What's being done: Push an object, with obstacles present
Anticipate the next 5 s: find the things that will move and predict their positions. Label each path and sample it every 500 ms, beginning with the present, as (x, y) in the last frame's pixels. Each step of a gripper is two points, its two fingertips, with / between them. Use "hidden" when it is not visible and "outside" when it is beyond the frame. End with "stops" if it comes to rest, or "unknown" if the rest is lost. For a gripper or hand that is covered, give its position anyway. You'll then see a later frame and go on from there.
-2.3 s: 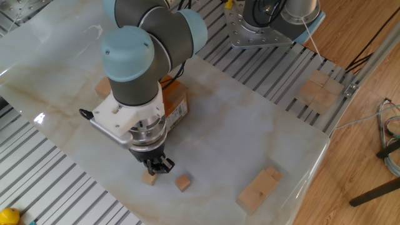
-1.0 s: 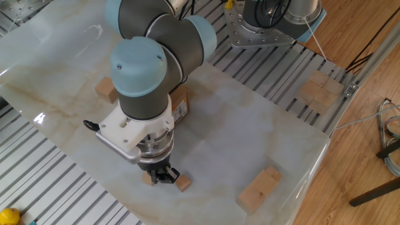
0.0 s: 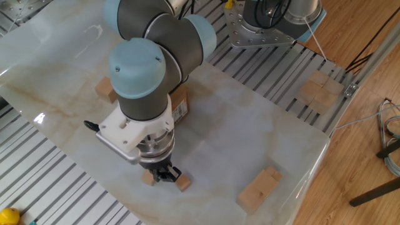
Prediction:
small wooden cube: (149, 178) (149, 178) (148, 178) (142, 173) (134, 167) (127, 162) (121, 157) (116, 152) (109, 146) (103, 141) (95, 132)
gripper: (159, 178)/(158, 177) (162, 181)/(161, 180) (160, 186)/(160, 185) (151, 182)/(151, 182) (138, 171)/(137, 171) (138, 171)/(138, 171) (138, 172)/(137, 171) (123, 157)/(123, 156) (118, 151)/(117, 151) (110, 144)/(109, 143) (101, 133)/(100, 133)

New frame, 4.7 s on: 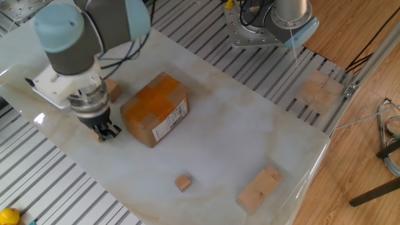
gripper: (107, 140)/(106, 140) (101, 132)/(100, 132) (101, 132)/(101, 132) (101, 133)/(101, 133) (103, 136)/(103, 135) (103, 140)/(102, 139) (95, 142)/(95, 142) (86, 139)/(86, 139) (84, 135)/(84, 135) (87, 133)/(86, 133) (88, 133)/(88, 133)

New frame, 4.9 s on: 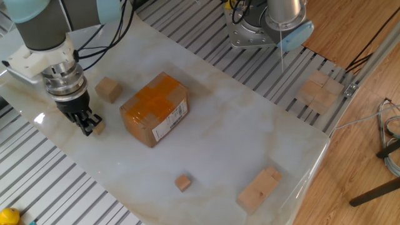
small wooden cube: (97, 127) (98, 127) (101, 122) (105, 119) (110, 114) (115, 109) (118, 107) (120, 105) (123, 102) (125, 99) (126, 97)
gripper: (88, 133)/(88, 133) (90, 133)/(90, 133) (93, 129)/(92, 129) (97, 124)/(97, 124) (102, 119)/(102, 119) (108, 116)/(107, 116) (112, 114)/(111, 114) (112, 113)/(112, 113) (113, 112)/(113, 111) (117, 103)/(117, 103) (116, 101)/(116, 101)

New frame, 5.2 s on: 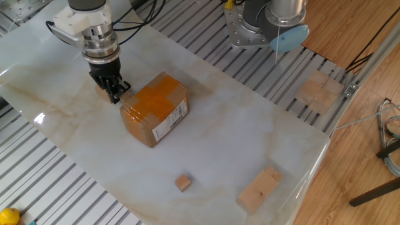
small wooden cube: (126, 97) (126, 97) (127, 97) (129, 96) (131, 93) (134, 91) (136, 88) (139, 83) (141, 79) stops
gripper: (116, 102)/(116, 101) (117, 103)/(116, 103) (118, 103)/(117, 103) (117, 104)/(117, 104) (120, 102)/(120, 102) (127, 96)/(127, 96) (128, 94)/(128, 94) (132, 89)/(132, 88) (133, 84)/(133, 84) (134, 84)/(133, 84) (136, 85)/(136, 85)

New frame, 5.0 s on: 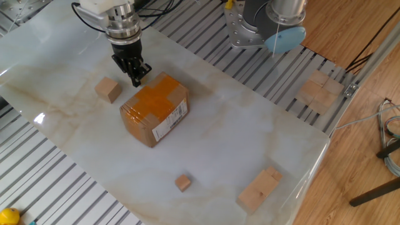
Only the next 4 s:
gripper: (137, 85)/(137, 85) (141, 84)/(141, 84) (142, 82)/(142, 82) (140, 78)/(140, 78) (140, 80)/(140, 80) (139, 79)/(139, 79) (135, 79)/(135, 79) (139, 71)/(139, 71) (138, 73)/(138, 73)

